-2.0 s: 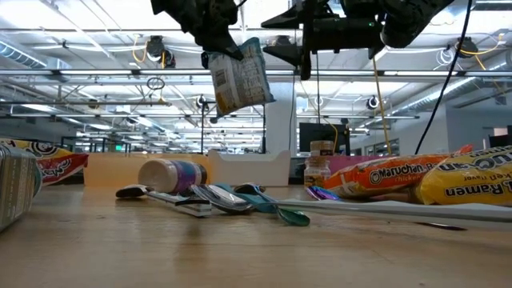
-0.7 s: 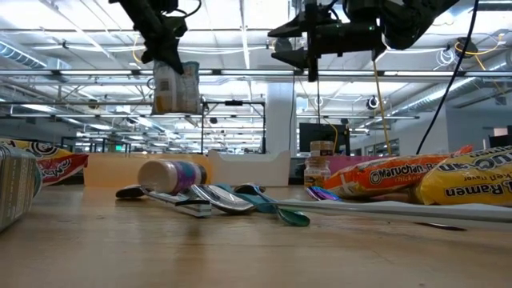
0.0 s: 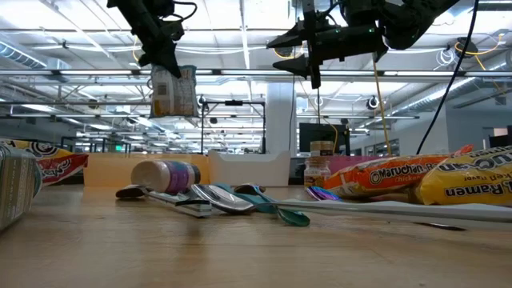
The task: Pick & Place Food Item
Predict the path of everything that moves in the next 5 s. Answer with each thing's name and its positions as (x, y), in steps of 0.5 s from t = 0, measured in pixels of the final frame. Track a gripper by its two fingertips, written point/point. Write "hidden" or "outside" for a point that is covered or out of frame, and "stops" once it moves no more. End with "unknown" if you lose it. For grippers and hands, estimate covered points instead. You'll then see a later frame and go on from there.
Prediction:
light blue snack bag: (174, 91) (190, 90) (213, 94) (229, 108) (232, 119) (225, 127) (221, 137) (221, 143) (221, 145) (221, 148) (221, 153)
robot's left gripper: (180, 76)/(180, 76) (195, 69)/(195, 69) (221, 77)/(221, 77) (234, 92)/(234, 92) (233, 102)/(233, 102) (224, 112)/(224, 112) (223, 119)/(223, 119) (221, 127)/(221, 127) (218, 128)/(218, 128) stops
robot's right gripper: (270, 46)/(274, 64) (272, 58)/(277, 73) (289, 56)/(294, 66) (311, 69)/(316, 78) (328, 85)/(332, 94) stops

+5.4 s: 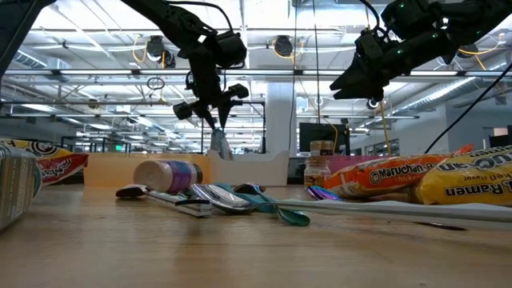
robot's left gripper: (216, 130)/(224, 126) (213, 125)/(222, 122) (205, 66)/(212, 61) (169, 30)/(174, 22) (142, 39)/(144, 31) (114, 49)/(111, 40) outside outside outside outside outside
robot's right gripper: (330, 87)/(334, 96) (330, 88)/(334, 97) (330, 88)/(334, 96) (329, 86)/(332, 95) (306, 72)/(310, 86) (281, 71)/(284, 90) (276, 72)/(279, 92) (292, 27)/(285, 58) (283, 42)/(283, 68) (279, 49)/(283, 74) (279, 54)/(284, 77)

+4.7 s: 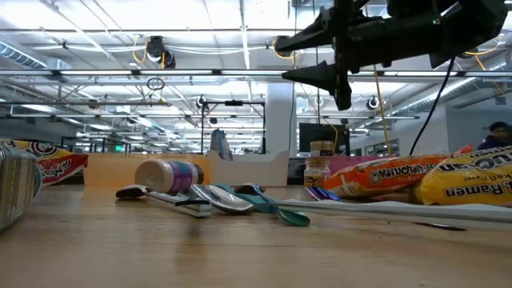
iridescent purple spoon: hidden hidden hidden hidden hidden hidden hidden (148, 19) (122, 2) hidden hidden
robot's left gripper: outside outside outside outside outside outside (51, 64)/(49, 62) (141, 26)/(140, 24) outside outside outside
robot's right gripper: (279, 52)/(284, 76) (279, 55)/(284, 78) (279, 56)/(284, 79) (279, 56)/(284, 79) (279, 56)/(284, 79) (279, 53)/(284, 76) (278, 10)/(279, 37) outside outside outside outside

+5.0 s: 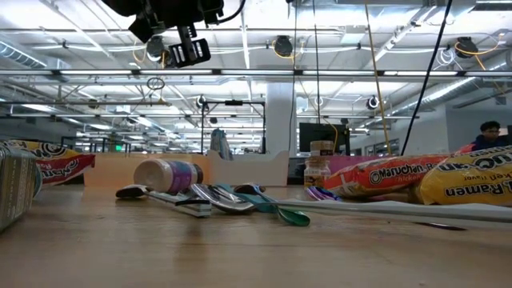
iridescent purple spoon: hidden (163, 2) (165, 3) (189, 20) (220, 43) hidden (229, 4) (237, 3) (292, 26) (300, 17) (306, 11)
robot's left gripper: outside outside outside outside outside outside outside (236, 9)/(238, 1) (266, 14)/outside (284, 15)/outside (281, 26)/(287, 7)
robot's right gripper: outside outside outside outside (243, 38)/(243, 38) outside (245, 5)/(245, 5) (258, 4)/(258, 4) (311, 26)/(311, 26) (325, 19)/(325, 19) (327, 13)/(327, 13)

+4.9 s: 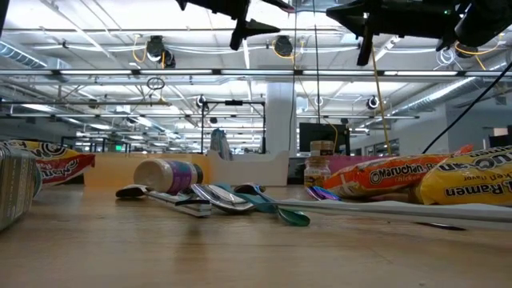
iridescent purple spoon: (306, 10) (307, 15) (307, 16) (288, 29) (232, 57) (201, 81) (178, 107) (155, 132) (153, 151) (154, 160) hidden
robot's left gripper: (280, 28)/(287, 6) (283, 19)/(285, 11) (283, 17)/(283, 16) (262, 27)/(262, 27) (206, 51)/(207, 51) (181, 77)/(182, 77) (152, 108)/(153, 107) (136, 127)/(136, 127) (139, 144)/(140, 144) (145, 152)/(146, 151) (148, 159)/(149, 158)
robot's right gripper: (327, 13)/(327, 13) (326, 16)/(326, 16) (326, 11)/(325, 18) (327, 8)/(325, 29) (327, 10)/(325, 31) (326, 16)/(324, 37) (325, 22)/(324, 42) (324, 25)/(324, 45) (322, 29)/(322, 49) (322, 29)/(322, 49) (321, 33)/(322, 53)

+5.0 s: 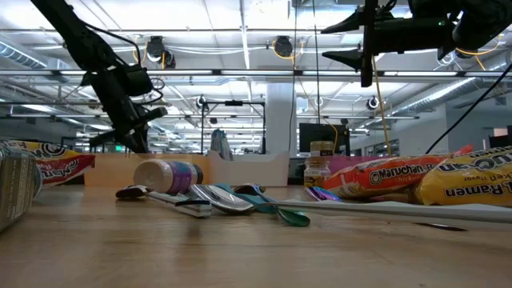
robot's left gripper: (148, 159)/(149, 158) (144, 162)/(147, 161) (142, 162)/(145, 161) (139, 163)/(143, 162) (136, 165)/(149, 160) (159, 120)/(168, 111) (126, 66)/(133, 52) (101, 58)/(108, 40) (86, 97)/(88, 79) (90, 142)/(83, 128) (60, 167)/(47, 153)
robot's right gripper: (321, 33)/(322, 53) (321, 34)/(322, 53) (321, 36)/(322, 55) (321, 36)/(322, 55) (321, 36)/(322, 55) (321, 35)/(322, 55) (321, 26)/(320, 48) (321, 15)/(319, 38) stops

